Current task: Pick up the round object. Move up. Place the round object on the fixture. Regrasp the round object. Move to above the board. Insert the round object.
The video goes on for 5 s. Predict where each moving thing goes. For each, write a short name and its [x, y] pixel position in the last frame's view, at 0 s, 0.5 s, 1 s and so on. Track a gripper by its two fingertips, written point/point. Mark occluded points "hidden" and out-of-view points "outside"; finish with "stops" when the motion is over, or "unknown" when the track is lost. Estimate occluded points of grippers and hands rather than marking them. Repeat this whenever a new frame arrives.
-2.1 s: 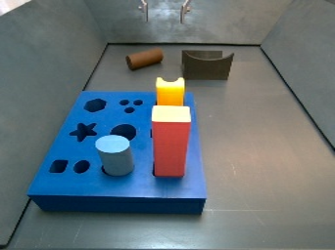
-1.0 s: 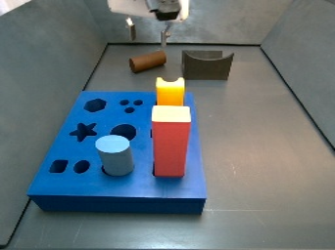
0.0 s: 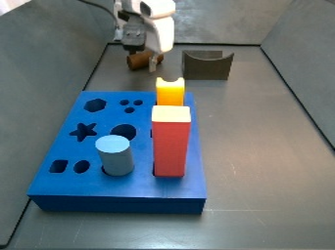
brown cylinder: [145, 59] [145, 61] [144, 61] [144, 53] [143, 44] [143, 33] [142, 17] [139, 3] [147, 4] [159, 13] [176, 11]
gripper: [152, 71]/[134, 60] [142, 70]/[135, 65] [142, 70]/[134, 65] [141, 70]/[134, 65] [141, 59]/[133, 54] [140, 46]/[132, 41] [139, 27]/[131, 24] [137, 5]/[128, 2] [147, 15]/[136, 12] [165, 24]/[150, 23] [182, 32]/[167, 31]

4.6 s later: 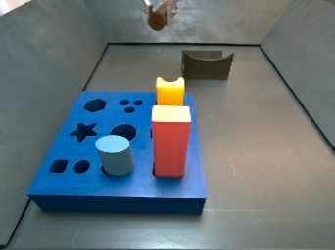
brown cylinder: [161, 15] [180, 10] [198, 4] [211, 3] [210, 4] [209, 6] [208, 23] [207, 37] [207, 46] [208, 54] [208, 54]
gripper: [168, 26]/[154, 25] [186, 32]/[170, 32] [208, 9]/[192, 11] [221, 7]/[205, 8] [222, 6]/[205, 8] [222, 6]/[206, 7] [220, 20]/[204, 21] [217, 47]/[202, 47] [217, 56]/[203, 56] [228, 49]/[196, 48] [233, 27]/[199, 27]

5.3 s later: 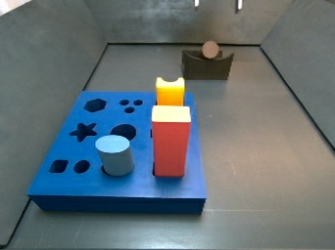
gripper: [237, 12]/[201, 10] [242, 2]/outside [241, 3]/outside [239, 3]/outside [238, 4]/outside [237, 3]/outside [236, 1]/outside outside outside outside outside

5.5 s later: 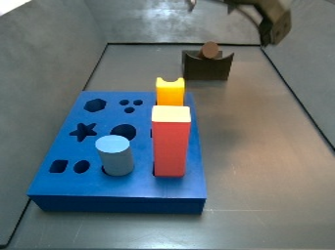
brown cylinder: [208, 54] [208, 54] hidden hidden [206, 41] [212, 18] [215, 3] hidden hidden hidden hidden
gripper: [226, 14]/[192, 12] [222, 37]/[190, 37] [220, 54]/[190, 54] [221, 56]/[191, 56] [216, 44]/[202, 44] [222, 19]/[207, 20] outside outside outside outside outside

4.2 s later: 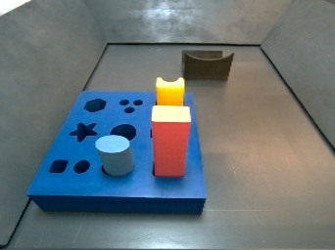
brown cylinder: hidden hidden hidden hidden hidden hidden hidden [157, 2] [145, 20] [125, 51] [108, 81]
gripper: outside outside outside outside outside outside outside outside outside [142, 37]/[112, 33] [124, 78]/[97, 76]

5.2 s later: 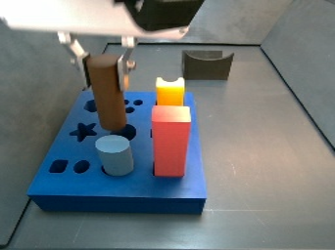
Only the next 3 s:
brown cylinder: [107, 92] [104, 99] [108, 104] [117, 108] [116, 106] [121, 118] [110, 127]
blue board with holes: [120, 149] [120, 149] [120, 149] [120, 149] [120, 149] [122, 150] [114, 159]
gripper: [123, 89]/[96, 87] [114, 97]/[87, 96] [127, 105]/[101, 103] [132, 106]/[106, 104] [130, 104]/[105, 103] [134, 118]/[110, 116] [125, 130]/[101, 128]

